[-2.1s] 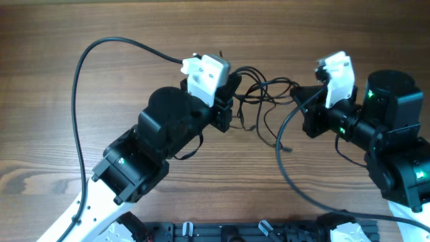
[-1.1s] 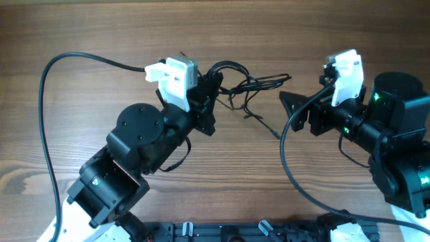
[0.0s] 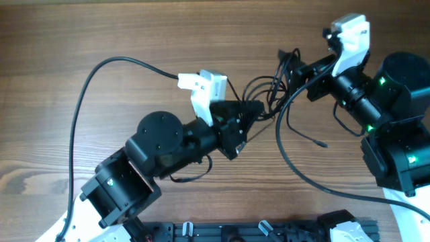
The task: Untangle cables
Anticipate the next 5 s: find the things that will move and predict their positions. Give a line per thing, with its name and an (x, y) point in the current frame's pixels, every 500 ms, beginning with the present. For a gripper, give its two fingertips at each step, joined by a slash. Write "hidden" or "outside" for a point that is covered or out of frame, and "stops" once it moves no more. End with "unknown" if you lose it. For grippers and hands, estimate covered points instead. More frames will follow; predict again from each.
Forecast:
thick black cable: (272, 91) (272, 88) (254, 85) (236, 89) (212, 97) (207, 100) (238, 111) (265, 129) (278, 129) (291, 122) (291, 123)
thin black cable: (275, 104) (263, 103) (234, 101) (213, 105) (195, 105) (202, 108) (238, 123) (266, 140) (281, 140) (294, 132) (290, 136)
long black cable: (282, 101) (277, 98) (262, 91) (244, 96) (223, 105) (219, 111) (246, 126) (273, 146) (289, 145) (304, 136) (307, 140)
robot's left gripper: (262, 105)/(262, 105) (246, 105)/(246, 105) (186, 99)/(186, 99) (157, 92)/(157, 92) (143, 89)/(144, 89) (154, 83)/(154, 83) (238, 92)/(238, 92) (266, 102)/(266, 102) (280, 116)/(281, 116) (288, 117)/(288, 117) (273, 102)/(273, 102)
robot's right gripper: (282, 51)/(324, 32) (318, 45)/(361, 55) (321, 48)/(363, 60) (327, 59)/(369, 73) (297, 98)/(336, 104) (260, 112)/(290, 104) (265, 113)/(295, 91) (272, 115)/(302, 89) (285, 96)/(322, 81) (293, 93)/(333, 91) (297, 93)/(338, 96)

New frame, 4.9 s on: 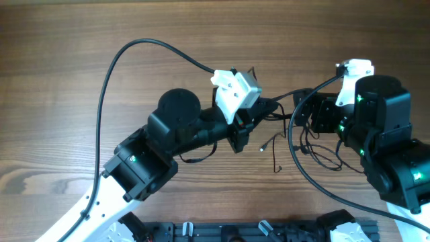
thick black cable: (292, 124) (285, 119) (291, 121) (299, 124) (299, 124) (299, 124) (299, 124) (299, 124) (299, 124) (297, 124) (285, 111)
thin black cable: (292, 138) (281, 129) (281, 124) (286, 121) (286, 120) (286, 120) (286, 120) (286, 120) (286, 120) (284, 120) (272, 112)
long black cable: (309, 141) (299, 136) (301, 133) (306, 131) (306, 131) (306, 131) (306, 131) (306, 131) (306, 131) (304, 130) (288, 117)
robot's left gripper: (275, 103)/(275, 103) (264, 99)/(265, 99) (250, 97)/(250, 97) (237, 83)/(254, 101) (247, 73)/(276, 84) (252, 79)/(276, 88) (269, 81)/(292, 92) (273, 85)/(294, 94) (275, 82)/(298, 95) (286, 91)/(286, 91) (273, 79)/(273, 79)
robot's right gripper: (298, 93)/(339, 96) (296, 94)/(336, 96) (320, 87)/(364, 94) (329, 87)/(375, 95) (331, 89)/(372, 106) (308, 76)/(345, 91) (291, 71)/(326, 85) (291, 68)/(325, 81) (291, 67)/(325, 81) (291, 68)/(325, 81) (292, 81)/(328, 91)

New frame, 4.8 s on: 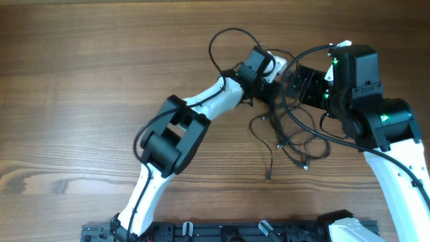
thick black cable: (294, 123) (267, 87) (267, 101) (267, 115) (253, 100) (214, 87) (163, 82) (111, 76) (127, 70) (187, 64) (247, 58)
thin black cable: (281, 120) (255, 97) (255, 113) (255, 128) (244, 120) (214, 110) (174, 104) (134, 97) (146, 93) (194, 90) (242, 88)
long black cable: (300, 129) (262, 94) (264, 109) (265, 125) (256, 112) (245, 104) (232, 102) (220, 101) (220, 105) (228, 112) (237, 120)
robot's left gripper: (280, 92)/(280, 92) (265, 73)/(265, 73) (279, 94)/(279, 94) (269, 101)/(269, 101) (231, 92)/(231, 92) (173, 48)/(173, 48) (85, 49)/(85, 49) (58, 54)/(58, 54) (45, 58)/(46, 58) (174, 28)/(174, 28) (249, 32)/(249, 32)
robot's right gripper: (291, 77)/(327, 88) (291, 86)/(328, 91) (287, 90)/(325, 90) (284, 89)/(322, 88) (287, 93)/(325, 92) (296, 94)/(336, 97) (304, 98)/(345, 103) (307, 107)/(349, 113) (308, 105)/(349, 113) (262, 112)/(290, 92) (253, 95)/(280, 77)

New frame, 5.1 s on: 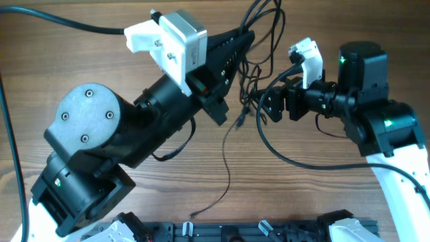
thick black cable: (259, 57) (245, 59) (232, 61) (216, 79) (217, 103) (218, 128) stops
thin black cable: (252, 87) (247, 82) (242, 77) (230, 93) (228, 114) (225, 134) stops
long black cable: (239, 121) (250, 103) (262, 84) (246, 97) (237, 114) (228, 131) stops
robot's left gripper: (252, 34)/(252, 34) (266, 47)/(266, 47) (180, 39)/(181, 39) (141, 21)/(141, 21) (178, 17)/(182, 17) (183, 35)/(217, 39) (124, 65)/(171, 56) (88, 85)/(130, 66) (89, 88)/(131, 70) stops
robot's right gripper: (252, 93)/(279, 77) (260, 83)/(291, 73) (296, 93)/(336, 97) (291, 93)/(330, 97) (267, 102)/(299, 93) (281, 89)/(317, 91) (260, 95)/(291, 86) (222, 88)/(246, 81) (191, 89)/(212, 89) (194, 91)/(216, 91) (186, 106)/(208, 107)

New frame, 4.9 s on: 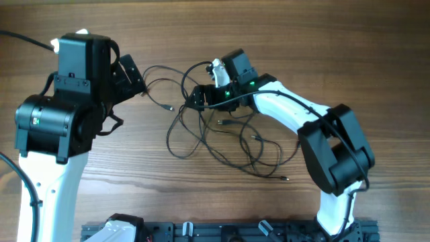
thick black cable: (218, 128) (218, 128) (223, 118) (244, 70) (269, 61) (297, 79) (301, 89) (288, 88) (272, 85) (277, 79) (284, 80)
thin black cable: (225, 134) (225, 134) (227, 129) (237, 101) (259, 97) (270, 114) (272, 118) (266, 116) (258, 115) (260, 109) (263, 110)
long black cable: (228, 131) (228, 131) (232, 130) (250, 122) (276, 137) (279, 140) (278, 140) (275, 141) (273, 142) stops
robot's left gripper: (89, 88)/(131, 70) (89, 88)/(131, 70) (89, 88)/(131, 70) (89, 88)/(131, 70) (89, 88)/(131, 70) (89, 88)/(131, 70) (89, 88)/(131, 70) (107, 85)/(147, 69) (198, 86)/(225, 80) (253, 107)/(276, 106) (254, 109)/(279, 105)
robot's right gripper: (186, 103)/(208, 105) (180, 110)/(197, 109) (201, 101)/(201, 101) (249, 48)/(249, 48) (272, 33)/(272, 33) (301, 21)/(302, 20) (324, 23)/(324, 22) (259, 57)/(260, 57) (268, 67)/(268, 66) (271, 64)/(271, 64) (286, 56)/(286, 55)

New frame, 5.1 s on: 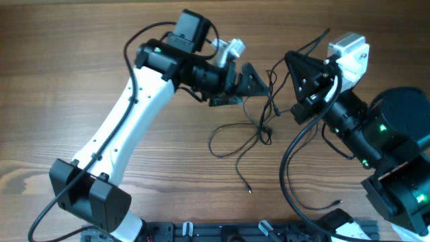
thick black cable: (286, 81) (286, 81) (274, 81) (286, 78) (336, 80) (363, 128) hidden (413, 87) (302, 94) (359, 100) (400, 131)
thin black cable: (263, 111) (262, 112) (257, 115) (248, 112) (210, 111) (200, 122) (191, 122) stops
robot's left gripper: (245, 101)/(269, 94) (260, 98)/(288, 92) (261, 94)/(283, 88) (250, 100)/(250, 100) (162, 93)/(162, 93) (136, 92)/(137, 92) (134, 93)/(134, 93) (142, 89)/(142, 89) stops
robot's right gripper: (287, 55)/(288, 55) (276, 60)/(277, 60) (274, 58)/(275, 57) (296, 46)/(296, 46) (379, 43)/(380, 43) outside outside (397, 20)/(397, 20) (321, 20)/(322, 20) outside outside

